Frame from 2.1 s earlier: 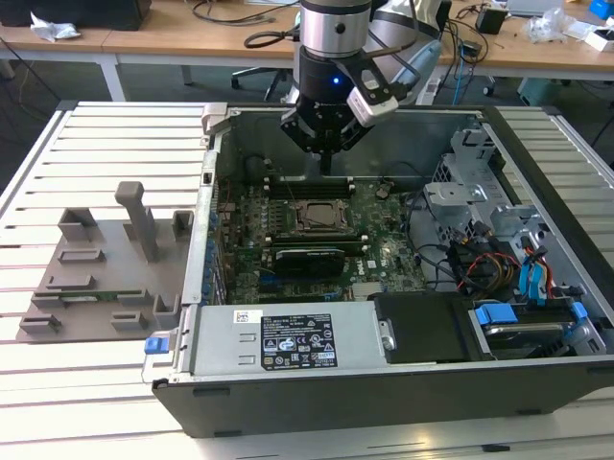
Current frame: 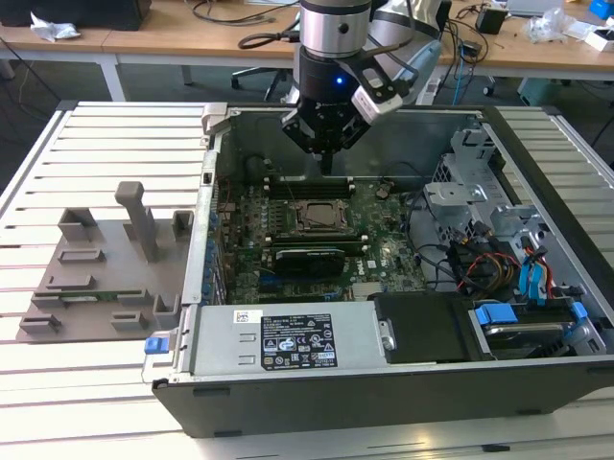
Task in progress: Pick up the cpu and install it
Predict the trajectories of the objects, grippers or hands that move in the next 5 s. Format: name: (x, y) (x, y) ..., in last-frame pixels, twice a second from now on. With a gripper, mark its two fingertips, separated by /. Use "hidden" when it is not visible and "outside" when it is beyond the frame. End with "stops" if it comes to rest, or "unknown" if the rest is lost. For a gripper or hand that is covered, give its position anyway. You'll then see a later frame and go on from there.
gripper: (323, 178)/(323, 178) (323, 178)/(323, 178) (324, 178)/(323, 178) (323, 177)/(323, 177) (320, 177)/(320, 177) (318, 178)/(317, 178) (318, 178)/(317, 178) (317, 178)/(317, 178) (315, 178)/(315, 178) (312, 178)/(312, 178) (310, 178)/(309, 178)

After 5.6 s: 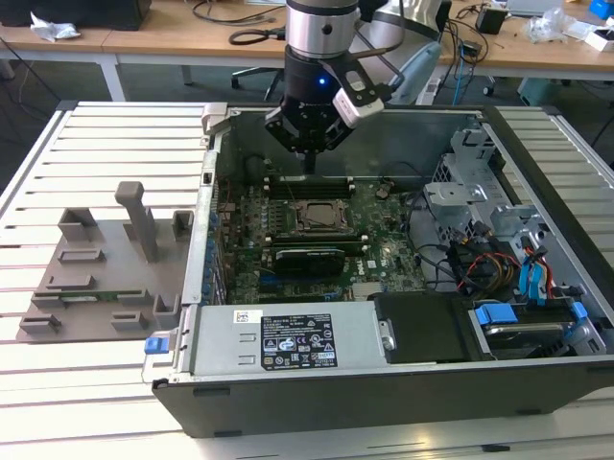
gripper: (306, 178)/(306, 178) (305, 178)/(304, 178) (302, 178)/(302, 178) (299, 178)/(299, 178) (295, 178)/(294, 178) (292, 178)/(291, 178) (285, 180)/(285, 180) (278, 182)/(277, 182) stops

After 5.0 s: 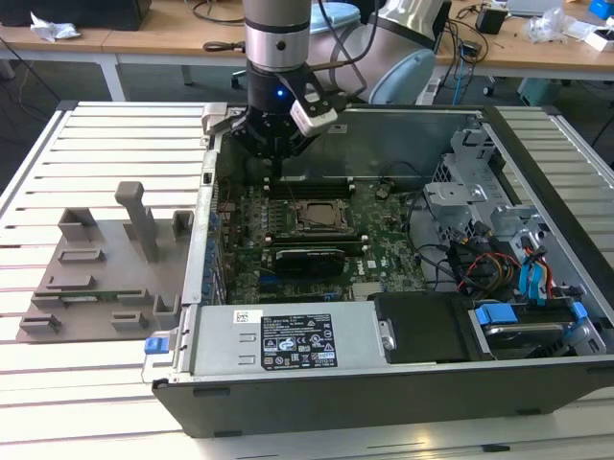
thin metal CPU socket lever: (290, 187) (291, 187) (292, 186) (294, 186) (296, 185) (299, 186) (308, 190) (315, 193) stops
gripper: (276, 182)/(276, 182) (280, 182)/(280, 182) (283, 182)/(282, 182) (285, 182)/(285, 182) (289, 182)/(289, 182) (293, 182)/(292, 182) (296, 182)/(295, 182) stops

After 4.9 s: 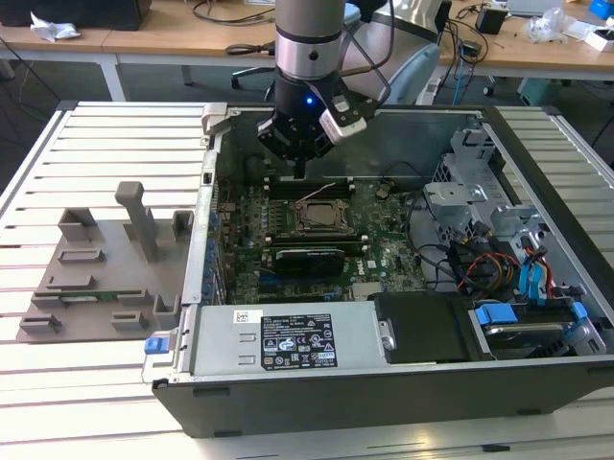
gripper: (297, 183)/(297, 183) (297, 187)/(297, 187) (297, 188)/(297, 188) (297, 189)/(297, 189) (297, 191)/(297, 191) (297, 194)/(296, 194) (297, 197)/(296, 197) (299, 197)/(299, 197) (301, 197)/(301, 197) (304, 198)/(304, 198) (308, 199)/(307, 199)

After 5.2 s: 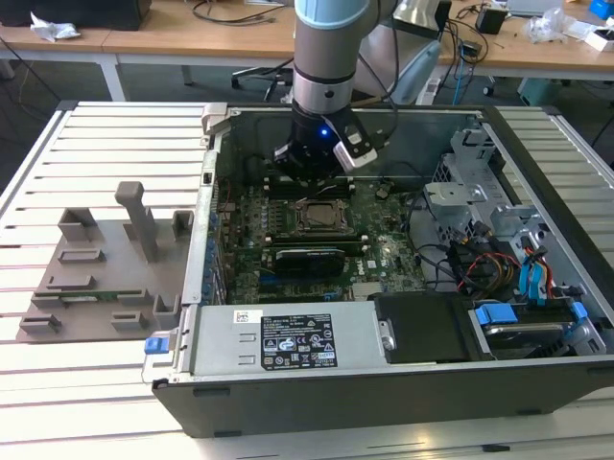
gripper: (310, 199)/(309, 199) (313, 201)/(313, 201) (316, 202)/(316, 202) (320, 205)/(319, 205) (321, 205)/(321, 205) (323, 206)/(322, 206) (325, 206)/(324, 206) (327, 205)/(327, 205) (327, 203)/(327, 203) (328, 200)/(328, 200) (329, 205)/(329, 205)

